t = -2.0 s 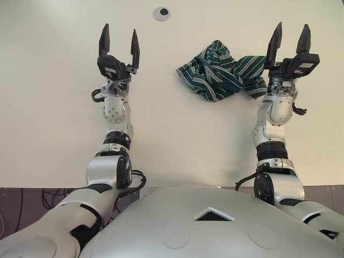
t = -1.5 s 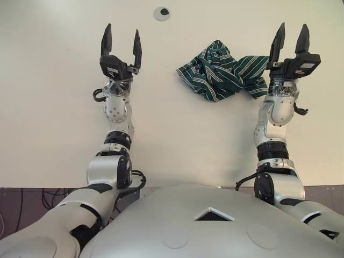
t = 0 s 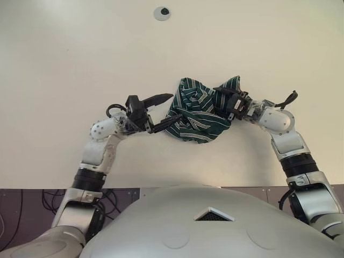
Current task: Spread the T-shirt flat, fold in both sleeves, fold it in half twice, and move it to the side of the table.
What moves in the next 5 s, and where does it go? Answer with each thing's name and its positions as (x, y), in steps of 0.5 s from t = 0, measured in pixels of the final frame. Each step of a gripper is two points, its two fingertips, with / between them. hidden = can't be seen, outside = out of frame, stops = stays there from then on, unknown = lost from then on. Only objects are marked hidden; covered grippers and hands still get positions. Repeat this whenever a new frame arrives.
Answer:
green striped T-shirt: (203, 110) (203, 110) (200, 102) (196, 92) (174, 79) (166, 97) (170, 116) (167, 123) (163, 106) (139, 83) (129, 71)
left gripper: (173, 95)/(182, 116) (170, 103)/(177, 117) (163, 88)/(166, 98) (154, 68)/(154, 74) (127, 42)/(127, 49) (126, 109)/(125, 114) (111, 131)/(111, 135) (115, 129)/(114, 134) (103, 69)/(104, 77) (87, 20)/(89, 29) outside
right gripper: (211, 109)/(213, 89) (212, 109)/(214, 87) (217, 87)/(225, 68) (223, 60)/(240, 43) (258, 27)/(272, 12) (203, 86)/(215, 64) (221, 123)/(226, 97) (222, 137)/(225, 109) (216, 114)/(225, 89) (214, 99)/(225, 72) (203, 98)/(215, 72)

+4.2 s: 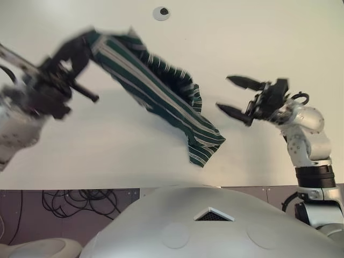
green striped T-shirt: (160, 95) (125, 75) (131, 68) (138, 60) (138, 57) (137, 56) (140, 57) (159, 52) (188, 39) (186, 22) (172, 6)
left gripper: (94, 30)/(96, 39) (83, 13)/(85, 23) outside outside outside outside outside outside (104, 1)/(106, 6) (102, 0)/(105, 3) outside
right gripper: (216, 104)/(226, 77) (213, 95)/(224, 68) (195, 100)/(209, 74) (177, 104)/(195, 80) (171, 115)/(182, 100) (169, 105)/(171, 102) (185, 88)/(187, 85) (227, 46)/(230, 45) (275, 0)/(281, 0) outside outside

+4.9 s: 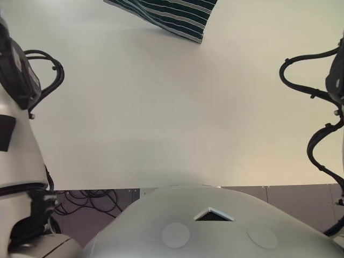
green striped T-shirt: (171, 4) (174, 14) (177, 24) (176, 49) (172, 84) (167, 118) (163, 105) (167, 102) (169, 104) stops
left gripper: outside outside (97, 24)/(98, 31) (100, 44)/(100, 53) (103, 79)/(103, 90) (107, 113)/(106, 128) (125, 63)/(130, 77) (100, 65)/(109, 79) (75, 77)/(87, 87) (92, 120)/(102, 127) (97, 119)/(104, 122)
right gripper: outside outside outside outside outside (226, 152)/(227, 132) (221, 114)/(225, 96) (240, 122)/(244, 104) (250, 123)/(256, 104) stops

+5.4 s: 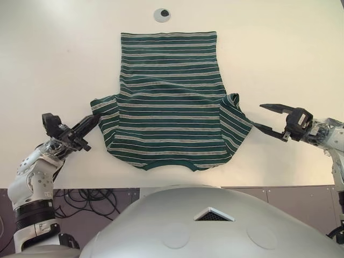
green striped T-shirt: (170, 104) (176, 103) (178, 102) (178, 102) (178, 102) (175, 101) stops
left gripper: (98, 114)/(101, 116) (139, 113)/(142, 115) (151, 115)/(157, 120) (138, 89)/(146, 96) (120, 108)/(131, 119) (128, 143)/(133, 158) (134, 147)/(134, 159) (128, 147)/(127, 160) (127, 152)/(126, 165) (126, 156)/(126, 169) (131, 156)/(130, 168)
right gripper: (252, 123)/(260, 105) (253, 119)/(263, 104) (248, 122)/(255, 116) (244, 126)/(249, 121) (247, 124)/(250, 122) (224, 120)/(226, 118) (192, 123)/(197, 120) (221, 108)/(224, 102) (231, 133)/(234, 123) (237, 156)/(239, 142) (225, 163)/(224, 150)

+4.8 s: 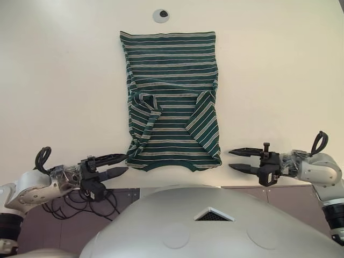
green striped T-shirt: (173, 101) (173, 101) (173, 111) (174, 122) (172, 101) (170, 85) (171, 85) (176, 88) (197, 106) stops
left gripper: (128, 156)/(128, 168) (134, 156)/(133, 167) (133, 170)/(133, 178) (131, 183)/(132, 189) (127, 96)/(128, 100) (135, 63)/(137, 66) (104, 18)/(118, 28) (164, 97)/(160, 113) (122, 79)/(120, 91) (152, 130)/(153, 147) (167, 130)/(163, 150)
right gripper: (228, 165)/(228, 152) (219, 161)/(218, 148) (229, 167)/(228, 158) (238, 174)/(237, 168) (220, 94)/(221, 90) (213, 59)/(216, 56) (210, 40)/(223, 24) (207, 88)/(211, 68) (192, 106)/(199, 82) (260, 142)/(267, 121) (238, 146)/(239, 122)

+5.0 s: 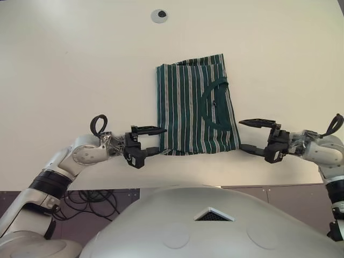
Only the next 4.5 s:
green striped T-shirt: (196, 108) (194, 109) (192, 117) (188, 127) (186, 117) (225, 105) (273, 92) (321, 78) (318, 77) (316, 76)
left gripper: (167, 130)/(163, 150) (168, 142)/(164, 151) (165, 150)/(164, 155) (149, 144)/(150, 150) (138, 100)/(144, 105) (127, 72)/(138, 77) (115, 49)/(132, 53) (104, 26)/(126, 29) (102, 24)/(125, 28) (100, 23)/(123, 27)
right gripper: (238, 146)/(239, 122) (229, 146)/(225, 135) (225, 151)/(223, 146) (227, 138)/(229, 132) (227, 86)/(233, 81) (229, 65)/(240, 59) (231, 51)/(248, 45) (233, 38)/(255, 31) (223, 40)/(244, 33) (212, 43)/(232, 34)

